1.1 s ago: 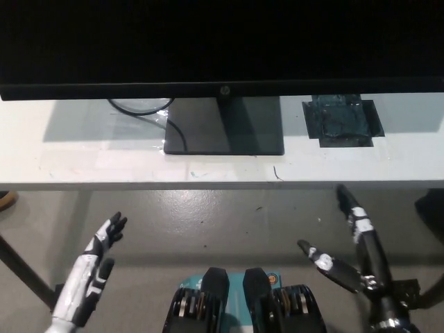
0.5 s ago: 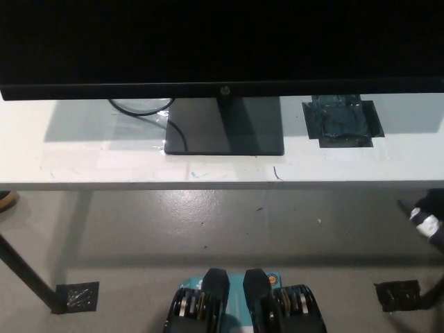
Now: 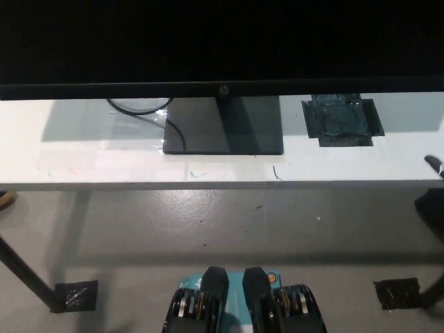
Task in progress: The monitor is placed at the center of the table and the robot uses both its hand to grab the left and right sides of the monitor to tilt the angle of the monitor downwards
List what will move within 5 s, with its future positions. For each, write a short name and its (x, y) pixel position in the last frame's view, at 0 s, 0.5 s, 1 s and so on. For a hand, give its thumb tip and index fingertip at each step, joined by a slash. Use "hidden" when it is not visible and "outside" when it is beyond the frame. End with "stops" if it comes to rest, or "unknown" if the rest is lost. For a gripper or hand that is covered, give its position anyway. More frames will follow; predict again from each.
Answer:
left robot hand: outside outside outside outside outside outside outside (22, 24)/(10, 4) (41, 58)/(22, 28) (41, 76)/(23, 43) (34, 75)/(21, 45)
right robot hand: (425, 157)/(443, 118) (440, 94)/(443, 66) (438, 60)/(443, 33) (434, 54)/(443, 26) (431, 53)/(443, 24) (431, 52)/(443, 24) (424, 49)/(442, 22) (431, 53)/(443, 24) (427, 54)/(442, 25) (417, 58)/(436, 29) (405, 65)/(426, 36)

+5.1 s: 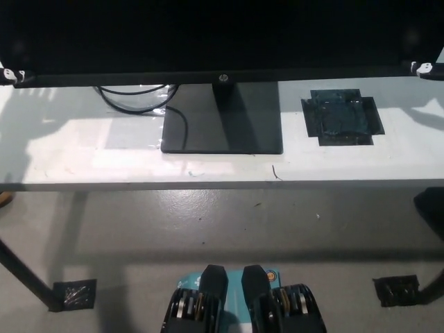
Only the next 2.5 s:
left robot hand: (33, 75)/(21, 45) (30, 72)/(20, 43) (30, 71)/(19, 42) (35, 66)/(24, 38) (52, 111)/(33, 86) (52, 185)/(34, 156)
right robot hand: (402, 67)/(425, 37) (400, 61)/(424, 33) (401, 56)/(426, 28) (403, 52)/(429, 24) (396, 96)/(428, 50) (400, 162)/(435, 105)

